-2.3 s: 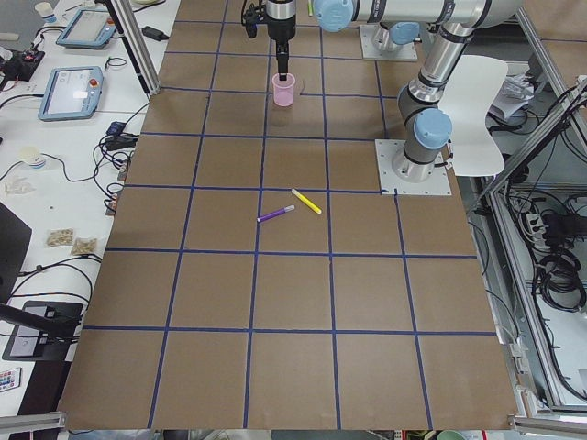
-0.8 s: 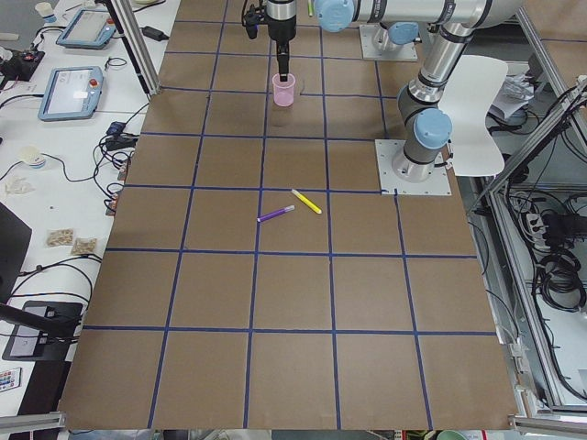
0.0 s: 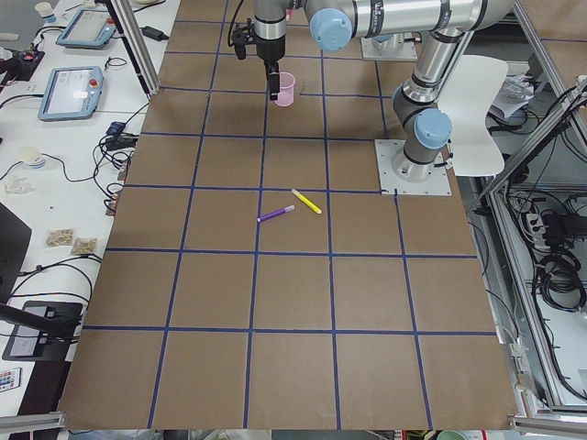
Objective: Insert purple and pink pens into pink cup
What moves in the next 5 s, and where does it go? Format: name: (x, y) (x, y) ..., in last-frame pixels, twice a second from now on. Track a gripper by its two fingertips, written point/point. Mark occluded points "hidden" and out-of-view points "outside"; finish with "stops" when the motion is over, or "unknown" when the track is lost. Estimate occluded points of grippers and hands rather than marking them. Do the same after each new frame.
purple pen: (276, 214) (276, 214) (276, 214) (276, 214) (276, 214) (276, 214) (276, 214) (276, 214) (276, 214) (274, 213) (267, 204)
pink pen: (289, 13) (289, 13) (289, 13) (289, 13) (289, 13) (289, 13) (289, 13) (285, 8) (282, 2) (282, 10) (282, 29)
robot's left gripper: (274, 102)/(270, 82) (274, 143)/(264, 122) (270, 175)/(260, 155) (268, 206)/(259, 186) (266, 226)/(258, 205) (267, 230)/(257, 210) (266, 231)/(256, 212) (265, 229)/(257, 216) (264, 226)/(260, 219) (262, 224)/(259, 220) (251, 218)/(249, 214)
robot's right gripper: outside outside outside (296, 8)/(280, 8) (298, 10)/(282, 11) (295, 13)/(285, 13) (290, 13)/(287, 13) (287, 4)/(284, 4) outside (284, 3)/(280, 3) (284, 22)/(280, 21)

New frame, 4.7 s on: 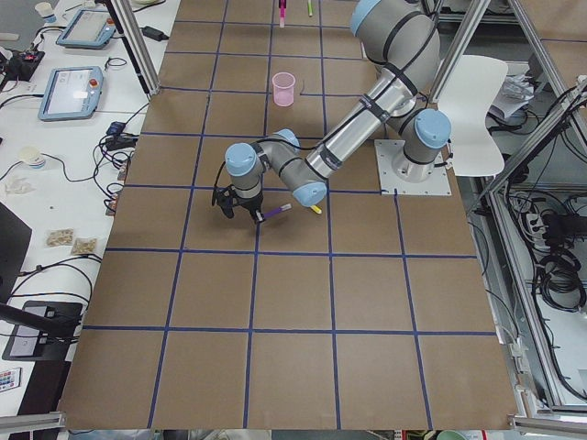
purple pen: (272, 213) (264, 200) (256, 188) (251, 175) (247, 163) (243, 151) (250, 117) (261, 76) (271, 73) (275, 76) (278, 79)
pink pen: (283, 15) (282, 37) (281, 59) hidden hidden hidden hidden (284, 83) stops
robot's left gripper: (259, 223)/(257, 219) (246, 215)/(244, 211) (235, 195)/(233, 191) (235, 190)/(233, 186) (234, 183)/(232, 179) (224, 154)/(223, 150) (224, 97)/(223, 94) (243, 72)/(242, 68) (257, 73)/(256, 70) (262, 78)/(261, 75) (264, 80)/(262, 77)
robot's right gripper: (285, 9)/(281, 9) (283, 29)/(279, 28) (284, 51)/(280, 51) (287, 67)/(283, 67) (291, 64)/(274, 61) (282, 30)/(261, 24) outside outside outside outside outside

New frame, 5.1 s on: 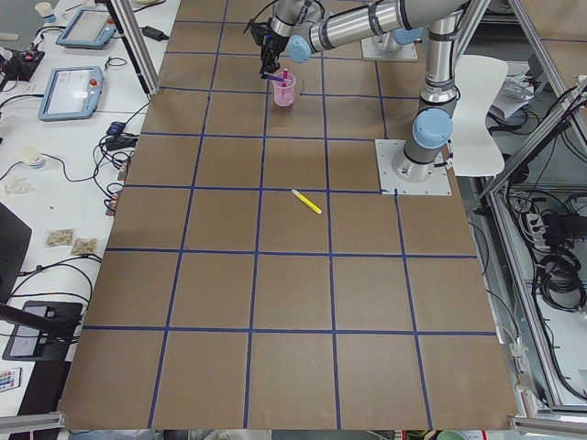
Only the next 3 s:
robot's left gripper: (264, 80)/(262, 77) (267, 83)/(262, 71) (267, 82)/(261, 67) (254, 84)/(254, 67) (253, 89)/(253, 71) (261, 88)/(263, 71) (270, 87)/(274, 69)

